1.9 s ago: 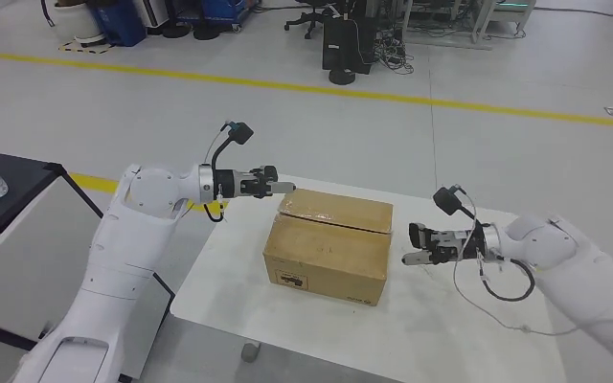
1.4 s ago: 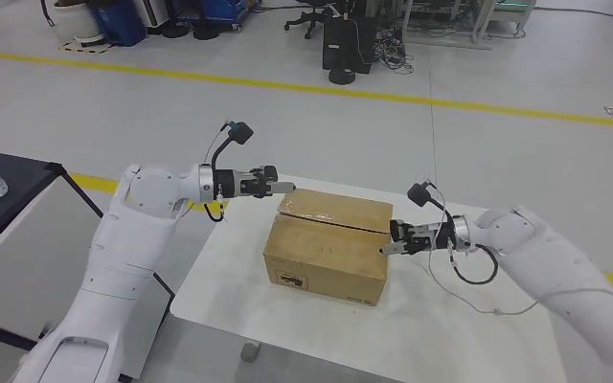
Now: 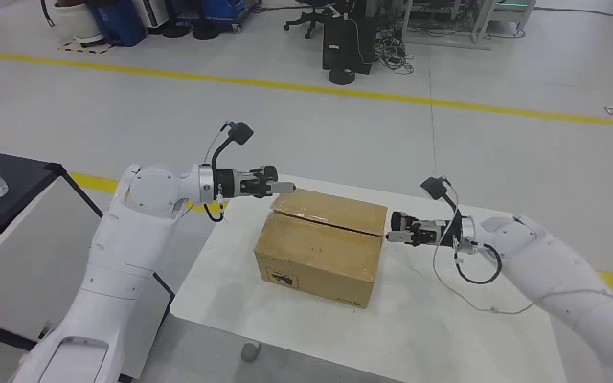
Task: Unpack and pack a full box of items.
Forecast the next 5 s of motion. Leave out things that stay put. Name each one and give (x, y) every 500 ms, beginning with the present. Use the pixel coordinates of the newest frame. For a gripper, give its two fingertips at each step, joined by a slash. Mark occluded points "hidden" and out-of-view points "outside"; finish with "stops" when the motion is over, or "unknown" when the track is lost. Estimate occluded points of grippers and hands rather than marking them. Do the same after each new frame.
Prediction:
brown cardboard box: (321, 246) (321, 246) (321, 246) (321, 246) (323, 247) (327, 248) (330, 248) (331, 249) (333, 250) (332, 250) (327, 250)
left gripper: (295, 188)/(276, 174) (271, 183)/(256, 181) (260, 182)/(246, 183) (273, 196)/(261, 197) (285, 207)/(273, 208) (298, 216)/(282, 216) (302, 218)/(283, 223) (300, 216)/(278, 228) (299, 214)/(274, 234) (296, 210)/(271, 231) (292, 208)/(269, 231)
right gripper: (386, 237)/(393, 220) (391, 259)/(392, 242) (401, 270)/(399, 251) (407, 277)/(404, 256) (409, 280)/(405, 259) (410, 282)/(406, 261) (408, 276)/(405, 257) (404, 265)/(403, 251) (400, 255)/(400, 244) (393, 250)/(395, 241) (391, 250)/(391, 241)

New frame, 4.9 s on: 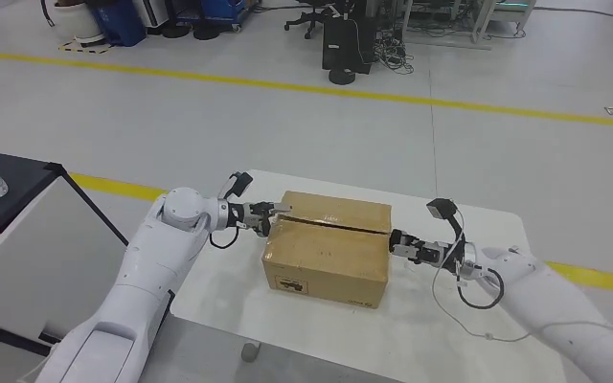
brown cardboard box: (328, 249) (327, 254) (334, 259) (334, 259) (334, 258) (329, 258) (329, 261) (335, 263) (338, 265) stops
left gripper: (291, 208)/(268, 231) (294, 210)/(270, 234) (292, 204)/(271, 229) (285, 202)/(265, 229) (277, 199)/(259, 230) (275, 199)/(260, 232) (283, 205)/(266, 238) (291, 210)/(273, 243) (293, 215)/(275, 246) stops
right gripper: (391, 249)/(392, 240) (392, 256)/(386, 242) (390, 266)/(376, 246) (397, 257)/(389, 244) (401, 251)/(398, 244) (396, 255)/(393, 248) (398, 259)/(393, 251) (406, 260)/(400, 253) (410, 263)/(403, 255) (411, 265)/(403, 256) (408, 268)/(399, 257)

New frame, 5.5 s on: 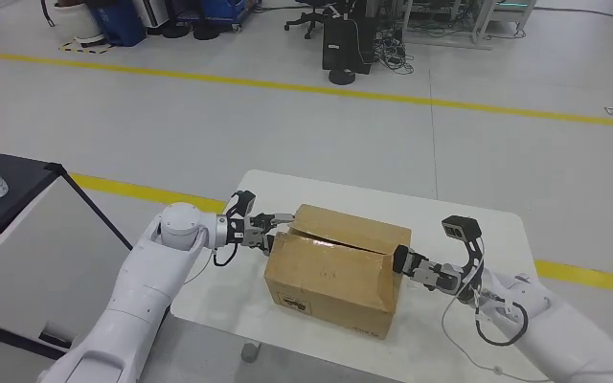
brown cardboard box: (338, 270) (326, 267) (326, 267) (326, 267) (326, 267) (319, 268) (312, 269) (309, 271) (308, 271) (307, 272) (305, 277)
left gripper: (294, 218)/(275, 248) (284, 206)/(266, 236) (284, 206)/(266, 236) (277, 213)/(259, 241) (271, 218)/(254, 246) (242, 218)/(231, 251) (214, 217)/(210, 254) (195, 211)/(194, 248) (182, 207)/(182, 245) (183, 206)/(183, 243) (178, 204)/(178, 240)
right gripper: (404, 270)/(395, 259) (402, 270)/(390, 258) (402, 270)/(390, 258) (401, 271)/(390, 261) (398, 273)/(388, 265) (383, 296)/(369, 278) (365, 317)/(350, 290) (339, 328)/(327, 298) (323, 330)/(313, 298) (324, 338)/(314, 303) (302, 332)/(300, 306)

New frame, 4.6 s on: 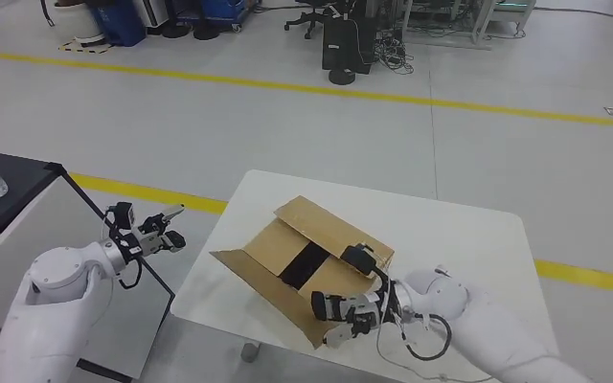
left gripper: (184, 206)/(183, 242) (176, 203)/(176, 239) (190, 203)/(189, 235) (230, 224)/(224, 248) (259, 236)/(248, 255) (262, 234)/(251, 253) (275, 221)/(261, 247) (295, 199)/(279, 237) (305, 191)/(289, 231) (320, 176)/(308, 217) (339, 161)/(330, 199)
right gripper: (325, 340)/(314, 305) (297, 330)/(297, 306) (348, 298)/(331, 278) (425, 272)/(405, 252) (465, 266)/(446, 247) stops

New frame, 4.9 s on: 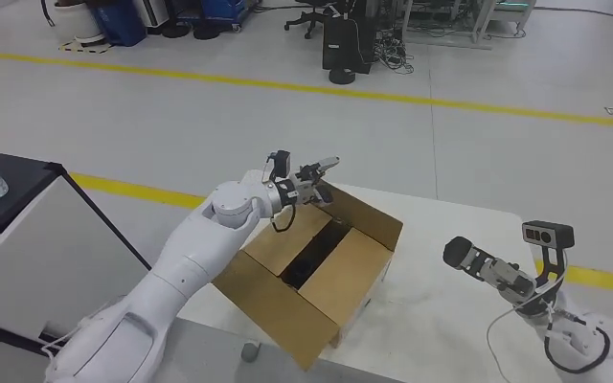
brown cardboard box: (308, 271) (310, 268) (311, 266) (312, 265) (312, 265) (312, 265) (312, 265) (317, 268) (323, 272) (328, 275) (328, 275)
left gripper: (338, 160)/(329, 199) (343, 163)/(331, 199) (349, 166)/(332, 199) (353, 169)/(332, 197) (355, 160)/(334, 191) (336, 152)/(319, 189) (287, 157)/(275, 194) (284, 166)/(272, 204) (292, 175)/(279, 216) (293, 181)/(281, 224) (268, 174)/(263, 218)
right gripper: (466, 269)/(447, 250) (466, 269)/(447, 250) (466, 269)/(447, 250) (466, 269)/(447, 250) (466, 269)/(447, 250) (466, 269)/(447, 250) (466, 269)/(447, 250) (459, 278)/(438, 261) (449, 290)/(427, 274) (438, 307)/(415, 291) (421, 342)/(404, 327)

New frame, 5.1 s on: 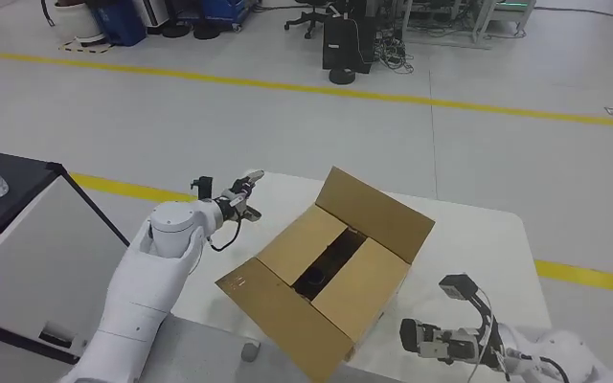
brown cardboard box: (328, 275) (328, 275) (328, 275) (328, 275) (328, 275) (331, 268) (338, 257) (341, 253) (341, 251) (340, 246) (340, 241)
right gripper: (418, 349)/(402, 334) (416, 349)/(398, 333) (416, 349)/(398, 333) (432, 317)/(412, 301) (406, 364)/(390, 351) (387, 379)/(372, 361) (373, 372)/(357, 343) (380, 353)/(364, 322) (390, 338)/(376, 307) (381, 337)/(372, 305) (372, 336)/(369, 304)

